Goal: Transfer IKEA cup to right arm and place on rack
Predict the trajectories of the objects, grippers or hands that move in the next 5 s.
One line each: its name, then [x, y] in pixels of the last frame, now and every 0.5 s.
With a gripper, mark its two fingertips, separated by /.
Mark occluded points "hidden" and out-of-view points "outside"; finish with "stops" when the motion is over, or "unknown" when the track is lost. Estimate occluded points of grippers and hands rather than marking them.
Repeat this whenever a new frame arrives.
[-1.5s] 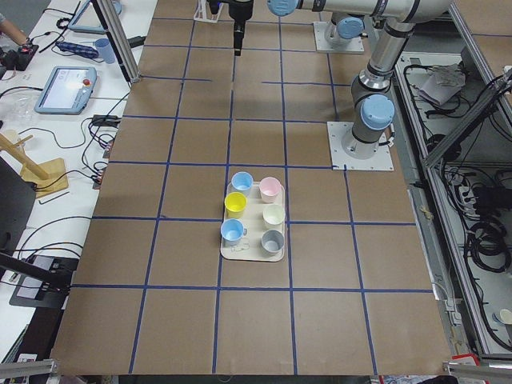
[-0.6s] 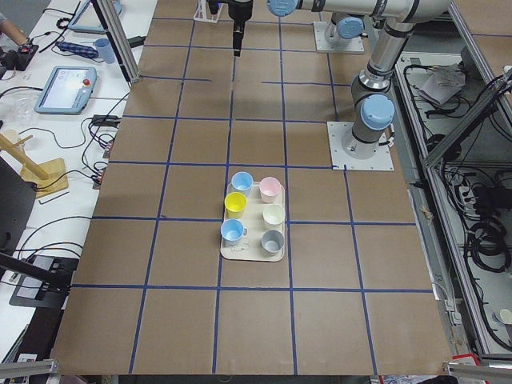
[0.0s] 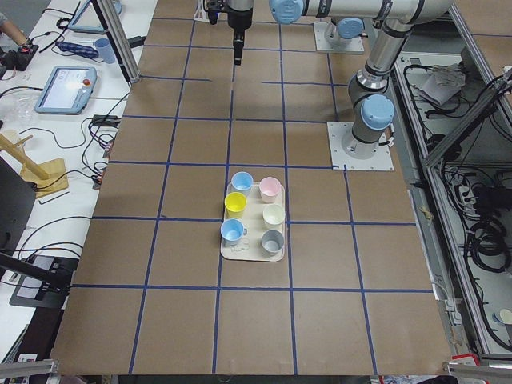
light blue cup: [232, 232] [232, 232] [232, 232] [232, 232] [232, 232] [232, 232] [232, 232] [233, 230] [233, 221] [233, 186] [235, 138]
robot's left gripper: [237, 71]/[238, 54] [235, 109]/[241, 90] [227, 162]/[238, 141] [227, 216]/[241, 195] [225, 245]/[238, 223] [224, 250]/[236, 228] [225, 251]/[236, 230] [229, 245]/[233, 237] [229, 239]/[230, 238] [226, 202]/[227, 201] [237, 134]/[237, 133]

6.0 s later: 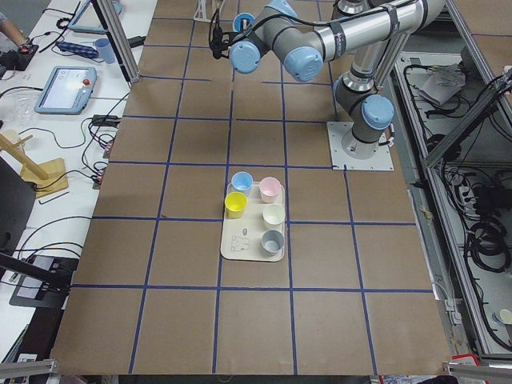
robot's left gripper: [244, 42]/[244, 41] [240, 8]/[240, 7] outside outside outside outside outside [246, 22]/outside [257, 37]/[257, 10] [255, 48]/[257, 25] [244, 53]/[247, 36]

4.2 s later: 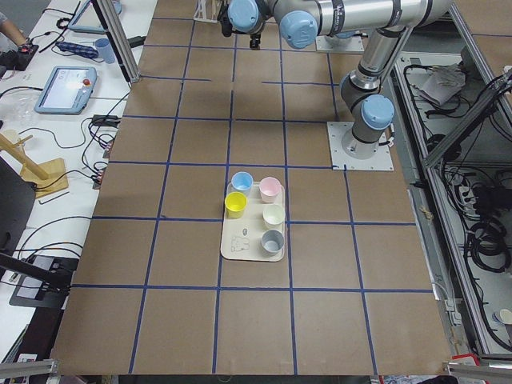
robot's left gripper: [258, 42]/[259, 15] [253, 50]/[255, 29] [241, 55]/[244, 38] [241, 60]/[243, 43] stops

